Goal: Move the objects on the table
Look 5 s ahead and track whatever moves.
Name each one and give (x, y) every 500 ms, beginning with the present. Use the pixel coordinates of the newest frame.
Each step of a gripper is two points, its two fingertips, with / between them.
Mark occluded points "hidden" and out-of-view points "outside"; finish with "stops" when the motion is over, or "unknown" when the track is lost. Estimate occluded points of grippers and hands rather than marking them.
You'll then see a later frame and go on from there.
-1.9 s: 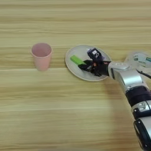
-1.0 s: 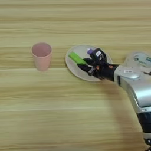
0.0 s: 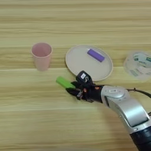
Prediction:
purple block: (96, 55) (96, 55) (96, 55) (96, 55) (96, 55) (96, 55) (95, 55) (95, 55) (93, 56) (86, 57) (86, 56)
black robot gripper: (66, 89)/(71, 83) (64, 91)/(70, 82) (67, 74)/(76, 62) (81, 61)/(95, 48) (96, 48)/(114, 35) (96, 50)/(114, 37) (95, 52)/(113, 39) (97, 52)/(114, 39) (97, 53)/(114, 40) (88, 58)/(105, 45) (89, 58)/(105, 45)

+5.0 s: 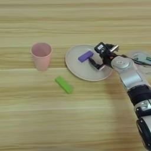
purple block: (86, 56) (87, 56) (92, 62) (92, 64) (91, 66) (90, 68) (90, 68) (90, 68) (90, 67) (90, 66) (90, 66)
round beige plate: (89, 63) (90, 63) (101, 65) (103, 66) (103, 67) (104, 67) (104, 67) (104, 67) (103, 66) (103, 65) (103, 65)
black robot gripper: (89, 58)/(105, 45) (99, 57)/(116, 43) (96, 55)/(112, 41) (95, 52)/(111, 39) (94, 50)/(112, 37) (94, 48)/(113, 34) (89, 57)/(107, 46) (85, 65)/(104, 53) (85, 68)/(102, 56) (85, 67)/(102, 55) (86, 67)/(100, 56)

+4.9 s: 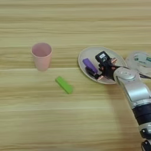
purple block: (90, 66) (90, 65) (91, 65) (92, 64) (91, 58) (77, 56) (63, 53) (62, 58) (62, 60) stops
round beige plate: (103, 65) (103, 65) (104, 69) (105, 71) stops
black robot gripper: (86, 67)/(100, 56) (86, 68)/(97, 59) (85, 67)/(92, 62) (88, 66)/(94, 61) (86, 60)/(93, 55) (72, 57)/(79, 52) (59, 54)/(65, 50) (57, 60)/(63, 54) (56, 61)/(65, 53) (54, 64)/(67, 52) (51, 72)/(65, 58)

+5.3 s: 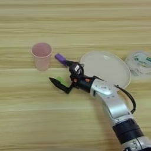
pink cup: (42, 56) (42, 56) (42, 56) (42, 56) (42, 56) (42, 56) (42, 56) (42, 56) (48, 47) (81, 41) (107, 51)
black robot gripper: (49, 77)/(64, 61) (45, 72)/(60, 56) (41, 67)/(55, 52) (38, 65)/(51, 51) (37, 65)/(50, 50) (35, 64)/(48, 49) (34, 63)/(47, 49) (34, 62)/(47, 49) (40, 52)/(54, 41) (70, 43)/(88, 38) (94, 50)/(114, 48)

